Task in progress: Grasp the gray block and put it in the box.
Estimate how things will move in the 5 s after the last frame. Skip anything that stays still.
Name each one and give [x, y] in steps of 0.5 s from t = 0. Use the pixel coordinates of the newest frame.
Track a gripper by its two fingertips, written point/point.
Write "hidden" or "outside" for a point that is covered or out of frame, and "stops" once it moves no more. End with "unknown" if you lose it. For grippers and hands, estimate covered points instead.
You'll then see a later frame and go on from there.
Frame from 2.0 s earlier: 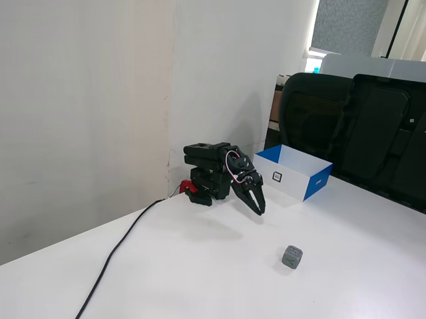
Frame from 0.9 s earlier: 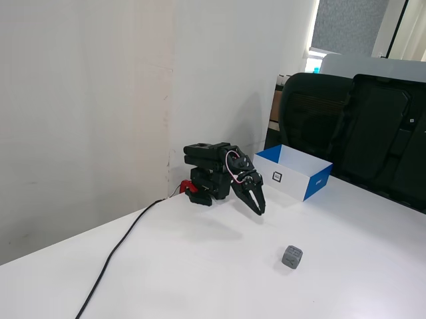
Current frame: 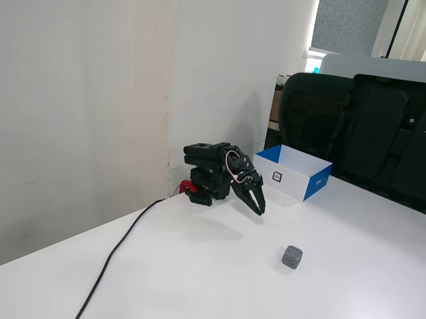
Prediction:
black robot gripper: [260, 215]/[264, 213] [261, 215]/[264, 213] [261, 215]/[264, 213] [260, 215]/[263, 213] [255, 215]/[258, 214] [255, 208]/[258, 206] [259, 202]/[264, 201] [263, 208]/[273, 210] [266, 214]/[282, 219] [271, 220]/[290, 227] [277, 225]/[298, 236]

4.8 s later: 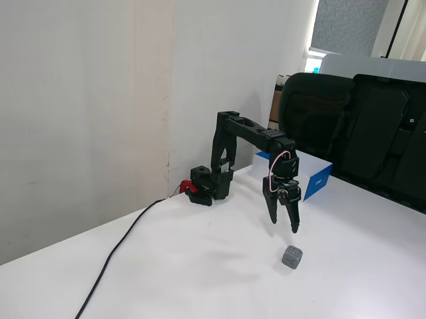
gray block: [292, 257] [292, 257] [292, 257] [292, 257] [290, 255] [283, 250] [280, 239] [283, 213] [290, 184] [293, 166] [293, 153]
black robot gripper: [274, 223]/[295, 233] [281, 229]/[302, 240] [278, 239]/[302, 254] [277, 243]/[301, 259] [277, 246]/[298, 261] [276, 246]/[291, 258] [275, 237]/[287, 247] [278, 211]/[291, 219] [283, 184]/[298, 188] [287, 168]/[300, 168] [289, 157]/[299, 153]

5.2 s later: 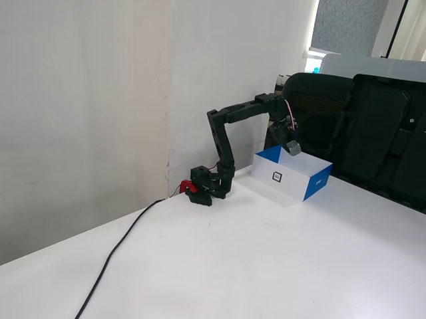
gray block: [294, 148] [295, 149] [294, 158] hidden hidden hidden hidden hidden hidden hidden hidden
black robot gripper: [290, 153]/[299, 147] [291, 155]/[299, 147] [290, 160]/[301, 153] [289, 161]/[303, 153] [291, 164]/[297, 161] [296, 163]/[300, 162] [300, 164]/[304, 163] [290, 164]/[294, 163] [280, 173]/[283, 171] [272, 187]/[276, 185] [267, 202]/[269, 200]

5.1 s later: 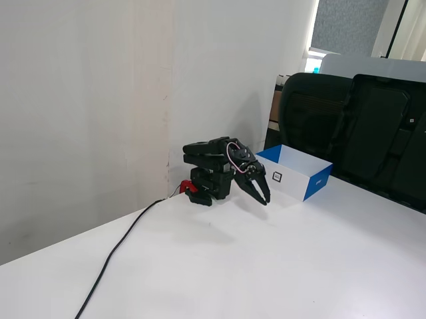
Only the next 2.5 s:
black robot gripper: [266, 205]/[268, 203] [260, 215]/[264, 213] stops

